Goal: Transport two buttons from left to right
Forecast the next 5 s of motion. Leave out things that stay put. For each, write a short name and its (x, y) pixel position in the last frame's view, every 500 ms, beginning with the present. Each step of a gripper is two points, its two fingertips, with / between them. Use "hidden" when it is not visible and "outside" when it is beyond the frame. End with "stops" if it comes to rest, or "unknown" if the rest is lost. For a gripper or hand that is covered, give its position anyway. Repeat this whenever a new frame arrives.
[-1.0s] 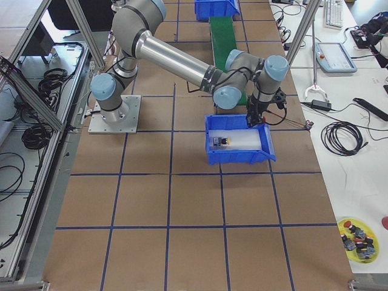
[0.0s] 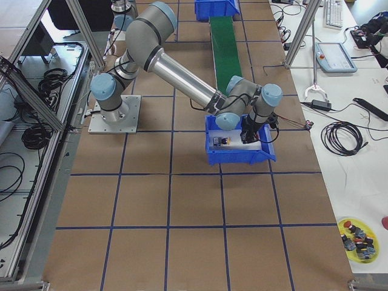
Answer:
robot's right gripper: (242, 137)/(245, 144) (238, 138)/(240, 145) (239, 136)/(243, 147) (245, 125)/(251, 140) (253, 90)/(260, 104) (235, 54)/(235, 67) (208, 30)/(207, 42) (196, 32)/(194, 44) (197, 35)/(195, 48) (199, 36)/(196, 49) (199, 39)/(197, 52)

